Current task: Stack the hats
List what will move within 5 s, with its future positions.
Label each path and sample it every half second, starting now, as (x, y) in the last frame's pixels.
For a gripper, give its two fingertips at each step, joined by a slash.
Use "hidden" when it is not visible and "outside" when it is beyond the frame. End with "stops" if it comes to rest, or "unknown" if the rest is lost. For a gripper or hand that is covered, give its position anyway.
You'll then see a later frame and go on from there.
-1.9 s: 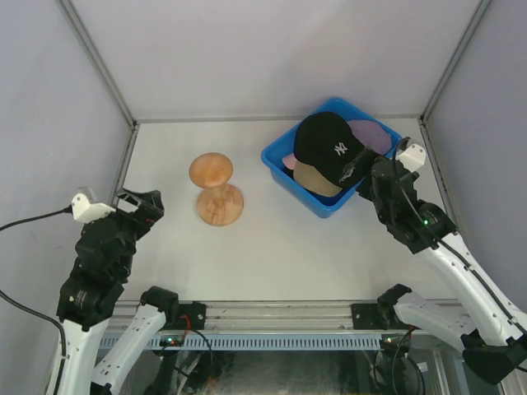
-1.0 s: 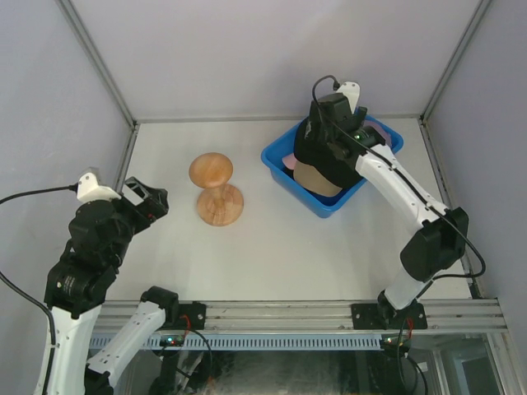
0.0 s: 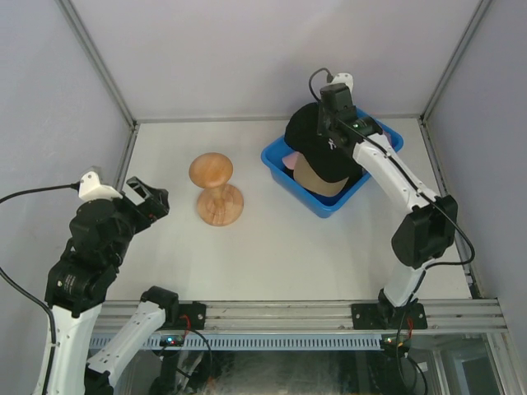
black NY cap: (321, 142) (286, 139) (248, 158) (226, 173) (225, 173) (226, 178) (222, 184) stops
robot's left gripper: (137, 205)/(165, 190) (138, 205)/(166, 190) (138, 207)/(163, 190) (145, 207)/(168, 189) (156, 198)/(178, 179) (166, 193)/(188, 174) (169, 192)/(191, 173) (172, 191)/(193, 171) (169, 198)/(190, 177) (165, 211)/(187, 190) (149, 211)/(169, 188)
robot's right gripper: (326, 124)/(326, 124) (304, 112)/(304, 112) (251, 147)/(251, 147) (230, 158)/(230, 158) (230, 162)/(231, 162) (232, 160)/(232, 160) (228, 169)/(231, 166) (229, 166)/(233, 162) (252, 140)/(258, 137) (317, 128)/(327, 128) (332, 135)/(345, 138)

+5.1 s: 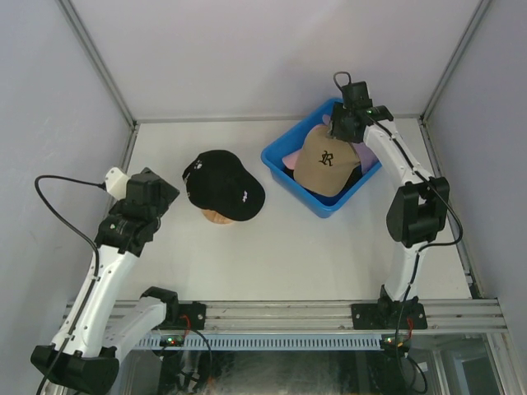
tan cap: (326, 160) (326, 161) (325, 162) (323, 160) (316, 153) (309, 147) (290, 147) (247, 162) (239, 170) (232, 178) (228, 183)
robot's left gripper: (147, 212)/(167, 188) (147, 212)/(167, 188) (147, 212)/(166, 187) (147, 212)/(165, 187) (148, 212)/(166, 187) (151, 211)/(169, 187) (156, 200)/(174, 176) (169, 180)/(184, 159) (174, 179)/(186, 157) (177, 186)/(187, 163) (176, 190)/(184, 167)
robot's right gripper: (332, 136)/(346, 139) (334, 137)/(339, 138) (327, 136)/(341, 141) (330, 140)/(331, 140) (330, 128)/(330, 128) (324, 117)/(324, 117) (286, 114)/(287, 114) (246, 132)/(246, 132) (224, 150)/(224, 150) (218, 151)/(218, 151) (221, 156)/(222, 156)

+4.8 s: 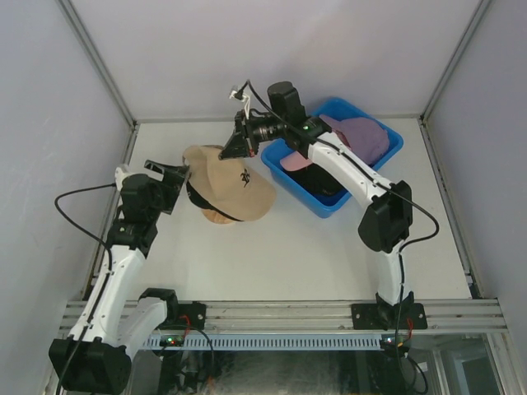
robot's left gripper: (177, 190)/(186, 168) (177, 191)/(185, 169) (177, 195)/(185, 172) (180, 195)/(186, 175) (178, 197)/(185, 178) (176, 199)/(183, 181) (176, 200)/(182, 182) stops
robot's right gripper: (221, 155)/(221, 155) (220, 156)/(221, 156) (221, 162)/(222, 161) (224, 165)/(224, 165) (225, 165)/(228, 161) (228, 164)/(234, 159) (230, 162)/(240, 156) (233, 157)/(244, 152) (224, 157)/(236, 153) (229, 162)/(232, 161) (228, 163)/(231, 162)

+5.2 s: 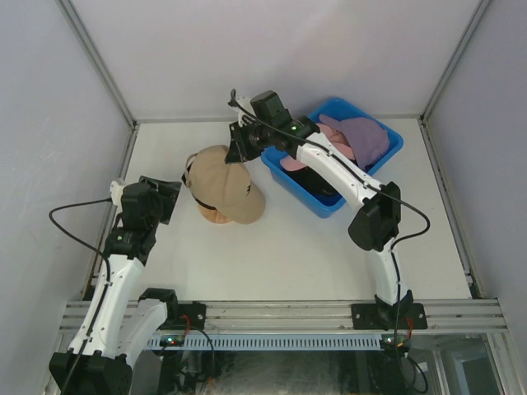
robot's left gripper: (172, 202)/(178, 183) (172, 202)/(178, 183) (172, 202)/(178, 183) (172, 202)/(178, 183) (174, 202)/(180, 182) (174, 202)/(181, 181) (162, 196)/(171, 173) (156, 192)/(166, 168) (157, 187)/(168, 164) (158, 181)/(169, 158) (155, 178)/(167, 156)
robot's right gripper: (227, 162)/(229, 161) (226, 161)/(229, 159) (221, 165)/(224, 162) (221, 172)/(226, 166) (222, 170)/(230, 163) (223, 165)/(233, 157) (237, 145)/(249, 138) (337, 114)/(355, 121) (389, 118)/(405, 132) (377, 136)/(391, 151) (374, 140)/(376, 143)

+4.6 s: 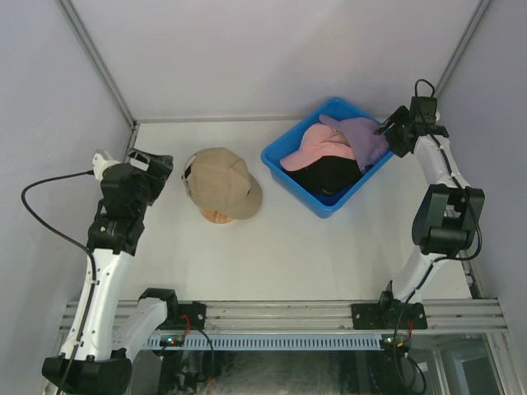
purple LA cap: (359, 141) (360, 141) (366, 137) (369, 136) (352, 138) (322, 138) (298, 139) (287, 140) (275, 148) (269, 158) (264, 157)
robot's left gripper: (157, 179)/(169, 157) (154, 179)/(167, 156) (154, 167)/(168, 146) (194, 152)/(215, 140) (238, 160)/(262, 158) (252, 163)/(277, 163) (249, 158)/(274, 158) (249, 157)/(274, 157) (247, 149)/(270, 148) (249, 138)/(249, 138) (241, 115)/(241, 115)
robot's right gripper: (376, 134)/(388, 148) (374, 142)/(375, 143) (382, 125)/(382, 126) (377, 115)/(378, 116) (328, 116)/(329, 116) (299, 117)/(300, 117) (290, 109)/(290, 109) (276, 111)/(277, 111) (269, 121)/(269, 121) (268, 135)/(269, 135) (313, 138)/(317, 139)

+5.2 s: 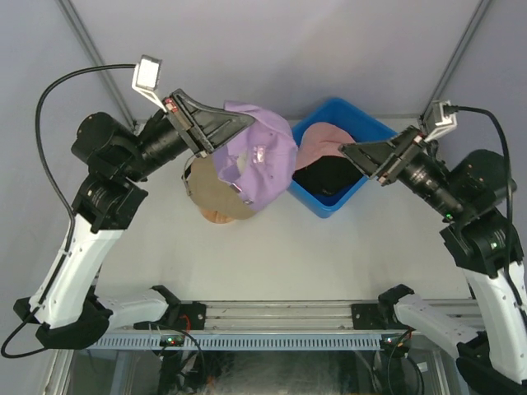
purple LA cap: (256, 154) (285, 200) (300, 244) (283, 262) (243, 254) (246, 257) (238, 237) (225, 208) (213, 178) (208, 155) (209, 152)
robot's left gripper: (252, 115)/(252, 115) (280, 165)/(280, 165) (299, 212)/(299, 212) (270, 224)/(270, 224) (214, 216)/(214, 216) (212, 222)/(212, 222) (218, 217)/(218, 217) (203, 191)/(203, 191) (185, 132)/(175, 134) (172, 131)/(161, 127) (155, 138)/(151, 136)
robot's right gripper: (339, 144)/(346, 145) (343, 141)/(354, 143) (316, 157)/(311, 150) (307, 196)/(283, 184) (330, 225)/(296, 210) (286, 200)/(264, 186) (281, 221)/(247, 209) (272, 218)/(270, 217) (265, 177)/(265, 177) (261, 149)/(261, 149) (256, 145)/(256, 145)

